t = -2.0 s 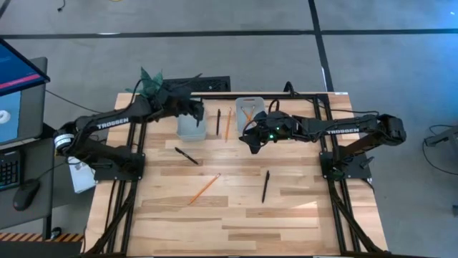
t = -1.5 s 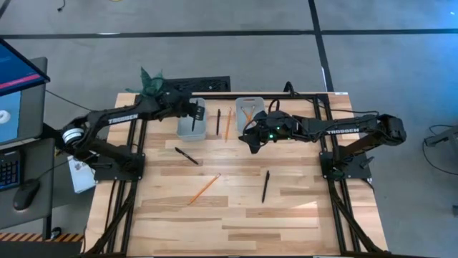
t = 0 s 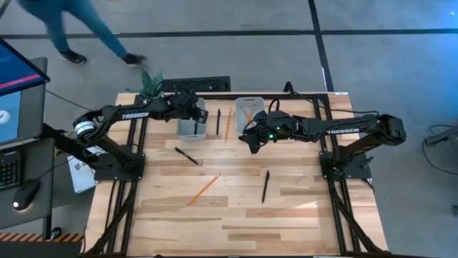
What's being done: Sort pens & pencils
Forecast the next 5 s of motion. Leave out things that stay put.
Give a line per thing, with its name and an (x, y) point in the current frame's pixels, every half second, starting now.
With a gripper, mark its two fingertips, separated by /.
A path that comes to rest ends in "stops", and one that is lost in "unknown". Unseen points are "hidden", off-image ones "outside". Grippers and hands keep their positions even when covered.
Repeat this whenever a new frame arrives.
black pen: (266, 186) (266, 186) (266, 186) (266, 186) (266, 186) (266, 186) (264, 186) (266, 187) (269, 189) (272, 191) (262, 177)
robot's left gripper: (196, 111)/(200, 112) (199, 109)/(203, 111) (212, 126)/(214, 129) (216, 139)/(217, 142) (216, 146)/(218, 150) (215, 146)/(217, 150) (215, 146)/(217, 150) stops
robot's right gripper: (238, 138)/(243, 132) (239, 139)/(244, 133) (254, 161)/(260, 156) (261, 174)/(269, 171) (262, 177)/(272, 176) (259, 189)/(269, 188) (256, 190)/(265, 190) (264, 191)/(269, 191) (273, 195)/(277, 195) (273, 195)/(276, 194) (264, 186)/(267, 185)

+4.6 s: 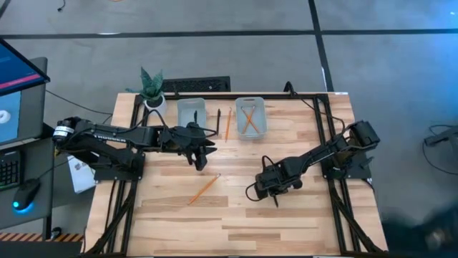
black pen: (273, 191) (260, 173) (246, 156) (231, 142) (219, 131) (221, 128) (220, 122) (216, 120) (214, 117) stops
robot's left gripper: (215, 144)/(217, 148) (215, 142)/(217, 146) (215, 141)/(217, 145) (215, 141)/(217, 146) (213, 134)/(215, 138) (211, 131)/(213, 135) (201, 120)/(205, 126) (204, 110)/(207, 117) (203, 106)/(207, 112) (213, 104)/(216, 110) (214, 104)/(216, 108)
robot's right gripper: (272, 194)/(276, 194) (261, 183)/(264, 182) (243, 158)/(246, 156) (228, 139)/(230, 136) (222, 137)/(223, 134) (224, 132)/(225, 129) (225, 127)/(226, 124) (216, 125)/(218, 122) (214, 116)/(216, 114) (212, 119)/(214, 116) (213, 120)/(214, 117)

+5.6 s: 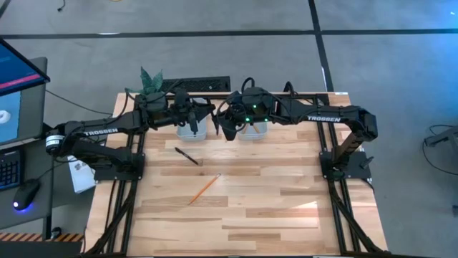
black pen: (213, 115) (213, 115) (213, 115) (213, 115) (201, 116) (190, 109) (186, 105) (192, 119) (192, 122) (191, 119) (191, 118)
robot's left gripper: (215, 105)/(215, 106) (215, 106)/(215, 106) (215, 106)/(215, 106) (215, 106)/(215, 107) (209, 109)/(210, 110) (191, 102)/(193, 102) (188, 99)/(190, 99) (195, 112)/(196, 113) (196, 116)/(198, 116) (194, 114)/(198, 115) (193, 103)/(197, 105)
robot's right gripper: (213, 120)/(214, 117) (213, 120)/(214, 117) (212, 120)/(214, 117) (212, 121)/(215, 116) (222, 128)/(227, 120) stops

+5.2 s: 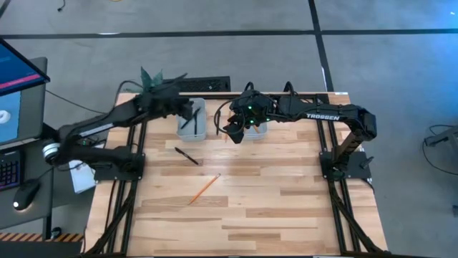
robot's left gripper: (189, 99)/(193, 101) (189, 125)/(193, 128) (197, 149)/(199, 153) (199, 160)/(202, 165) (195, 166)/(200, 173) (197, 173)/(203, 179) (200, 179)/(206, 186) (204, 182)/(210, 189) (201, 182)/(207, 189) (197, 184)/(203, 191) (198, 184)/(203, 191)
robot's right gripper: (224, 129)/(228, 121) (224, 129)/(228, 121) (226, 135)/(231, 127) (235, 153)/(240, 145) (238, 161)/(243, 152) stops

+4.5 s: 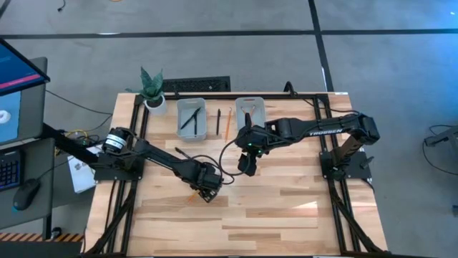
orange pencil: (203, 187) (203, 186) (202, 186) (202, 186) (203, 183) (207, 170) (217, 149) (229, 135) (230, 128) stops
robot's left gripper: (197, 184)/(203, 191) (198, 184)/(203, 191) (199, 187)/(201, 189) (200, 188)/(201, 189) (201, 186)/(201, 187) (204, 175)/(205, 176) (218, 149)/(218, 149) (230, 133)/(230, 134) (230, 124)/(230, 124) stops
robot's right gripper: (239, 162)/(243, 152) (239, 162)/(243, 152) (239, 162)/(243, 152) (239, 162)/(243, 152) (241, 161)/(245, 152) (246, 155)/(251, 145) (253, 132)/(260, 122) (243, 132)/(249, 120) (243, 145)/(248, 130) (232, 151)/(238, 135) (229, 146)/(234, 130)

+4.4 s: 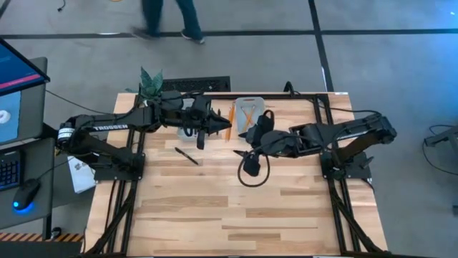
orange pencil: (230, 123) (231, 124) (231, 126) (232, 128) (232, 129) (232, 129) (232, 129) (238, 121) (247, 109) (250, 110) (251, 114)
robot's left gripper: (232, 123)/(232, 124) (232, 125)/(232, 126) (232, 131)/(232, 132) (232, 131)/(232, 131) (232, 131)/(232, 132) (232, 130)/(232, 131) (233, 125)/(232, 130) (226, 126)/(226, 131) (212, 128)/(213, 133) (210, 130)/(211, 135) (208, 133)/(209, 137)
robot's right gripper: (235, 151)/(240, 135) (229, 148)/(234, 132) (226, 144)/(231, 129) (227, 142)/(230, 133) (228, 140)/(229, 137) (228, 141)/(229, 137) (228, 138)/(229, 135) (233, 134)/(234, 131) (248, 113)/(250, 111) (253, 102)/(255, 100) (250, 117)/(251, 115)

